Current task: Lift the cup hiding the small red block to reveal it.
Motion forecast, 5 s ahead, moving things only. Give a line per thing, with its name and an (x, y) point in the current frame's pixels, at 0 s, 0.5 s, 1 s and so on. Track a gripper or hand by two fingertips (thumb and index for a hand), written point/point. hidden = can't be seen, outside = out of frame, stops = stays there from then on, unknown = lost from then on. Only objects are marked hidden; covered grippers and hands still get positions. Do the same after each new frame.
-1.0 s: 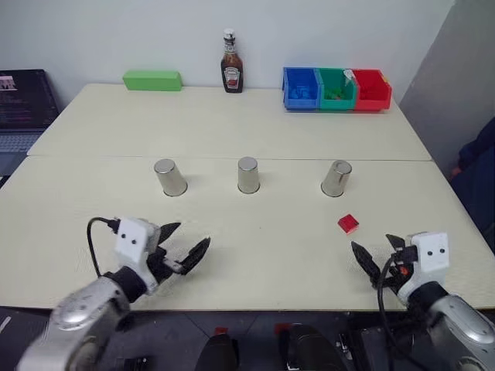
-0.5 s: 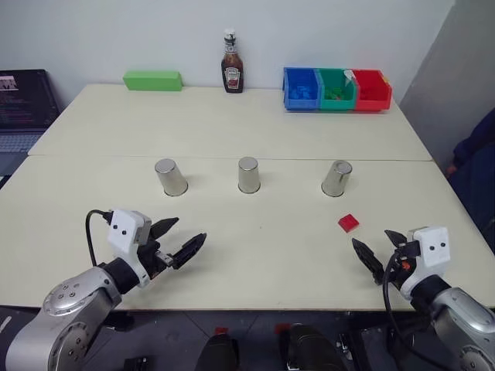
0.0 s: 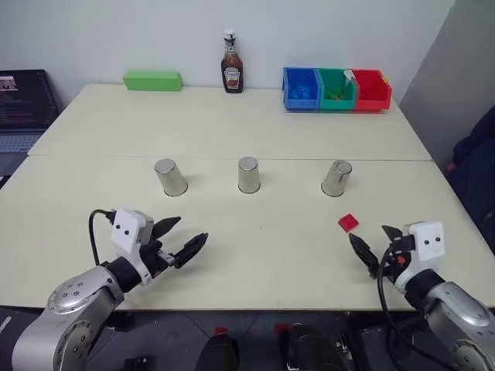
steel cup: (336, 179) (336, 179) (336, 179) (354, 206) (342, 181) (340, 179) (261, 180) stops
steel cup: (248, 175) (248, 175) (248, 175) (248, 175) (248, 175) (258, 182) (342, 176) (338, 175) stops
right gripper: (349, 233)/(381, 226) (349, 231)/(382, 224) (350, 230)/(383, 223) (351, 231)/(384, 224) (349, 232)/(382, 225) (348, 233)/(381, 226) (346, 233)/(379, 226) (345, 232)/(379, 225) (344, 233)/(376, 224) (333, 227)/(363, 217) (284, 210)/(307, 195)
hand on the left: outside outside (365, 169)/(326, 154) (370, 209)/(343, 209) (354, 186)/(329, 186) outside (271, 189)/(249, 185) (315, 174)/(287, 163) (454, 163)/(447, 162) outside outside
hand on the right: outside outside outside outside (466, 165)/(473, 175) (252, 176)/(248, 189) (343, 161)/(332, 175) (344, 165)/(329, 175) outside outside outside

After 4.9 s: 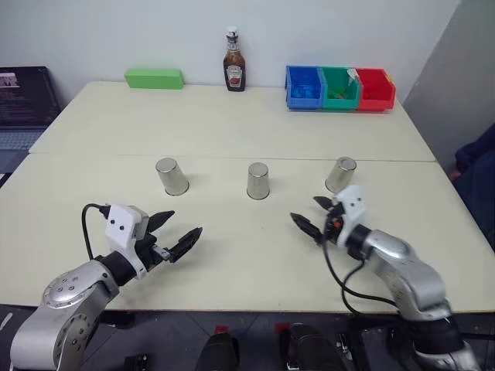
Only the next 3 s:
steel cup: (257, 181) (257, 181) (256, 181) (259, 182) (283, 189) (297, 196) (299, 196)
left gripper: (175, 211)/(203, 227) (178, 209)/(206, 226) (180, 208)/(208, 225) stops
right gripper: (290, 213)/(313, 198) (258, 197)/(281, 182) (243, 185)/(265, 174) (245, 180)/(267, 172) (269, 185)/(293, 178) (283, 194)/(308, 185) (287, 206)/(312, 191)

